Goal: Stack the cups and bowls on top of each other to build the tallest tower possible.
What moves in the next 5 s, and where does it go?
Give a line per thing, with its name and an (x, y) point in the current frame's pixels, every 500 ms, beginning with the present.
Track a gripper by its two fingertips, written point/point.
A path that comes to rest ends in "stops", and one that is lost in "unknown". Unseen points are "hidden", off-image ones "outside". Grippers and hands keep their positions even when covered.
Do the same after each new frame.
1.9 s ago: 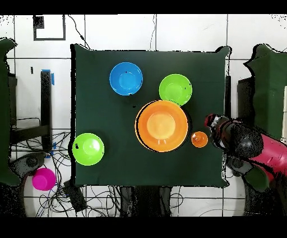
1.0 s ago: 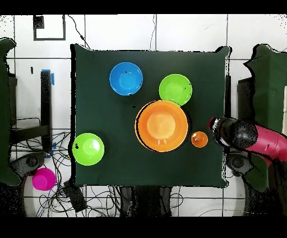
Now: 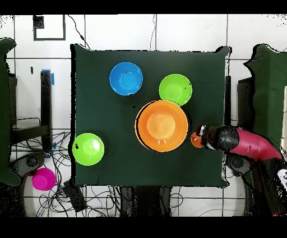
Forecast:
gripper: (201, 129)/(209, 131) (204, 127)/(212, 130) (206, 128)/(214, 131) (204, 135)/(213, 137) (200, 148)/(208, 151) (197, 153)/(205, 156) (193, 149)/(201, 151) (200, 149)/(208, 151) (206, 148)/(215, 150) (207, 150)/(215, 153) (206, 151)/(214, 154)

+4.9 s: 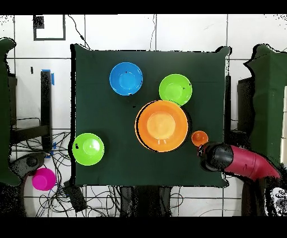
small orange cup: (200, 138) (200, 138) (200, 138) (200, 138) (200, 138) (200, 138) (199, 140) (199, 141) (199, 137) (198, 134) (200, 131)
gripper: (206, 151)/(214, 154) (204, 152)/(213, 154) (202, 151)/(211, 154) (203, 149)/(211, 152) (205, 146)/(213, 149) (205, 144)/(214, 147) (200, 144)/(208, 147) (197, 141)/(205, 143) (203, 135)/(205, 136) (204, 133)/(205, 134) (208, 130)/(208, 130)

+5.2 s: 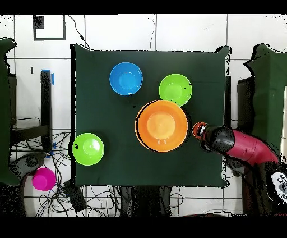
small orange cup: (200, 130) (200, 132) (200, 128) (202, 117) (196, 115) (177, 113) hidden hidden hidden hidden hidden
gripper: (208, 131)/(208, 131) (206, 134)/(206, 134) (208, 127)/(208, 127) (214, 117)/(214, 117) (207, 117)/(207, 117) (189, 111)/(189, 111) (170, 108)/(170, 108) (166, 103)/(166, 103) (171, 105)/(171, 105) (172, 108)/(172, 108) (164, 119)/(164, 119)

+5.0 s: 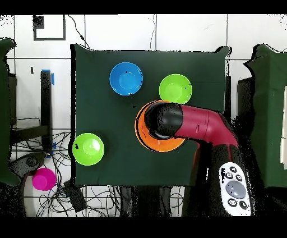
large orange bowl: (162, 126) (162, 126) (163, 125) (164, 121) (166, 120) (166, 121) (164, 124) (163, 124) stops
gripper: (165, 119)/(165, 119) (157, 127)/(157, 127) (164, 126)/(164, 126) (173, 120)/(173, 120) (176, 120)/(176, 120) (175, 123)/(175, 123) (173, 129)/(173, 129) (171, 131)/(171, 131) stops

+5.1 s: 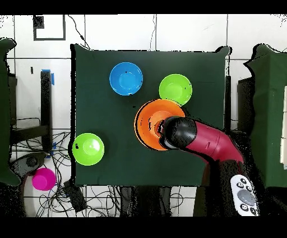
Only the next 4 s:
small orange cup: (164, 128) (165, 129) (166, 129) (166, 129) (165, 129) (164, 129) (158, 132) (153, 141) (152, 153)
large orange bowl: (161, 124) (164, 125) (165, 125) (165, 125) (164, 125) (162, 126) (157, 128) (148, 141) (149, 162)
gripper: (171, 130)/(171, 130) (172, 131)/(172, 131) (172, 132)/(172, 132) (171, 131)/(171, 131) (170, 131)/(170, 131) (169, 131)/(169, 131) (163, 134)/(163, 134) (160, 141)/(160, 141) (158, 157)/(158, 157)

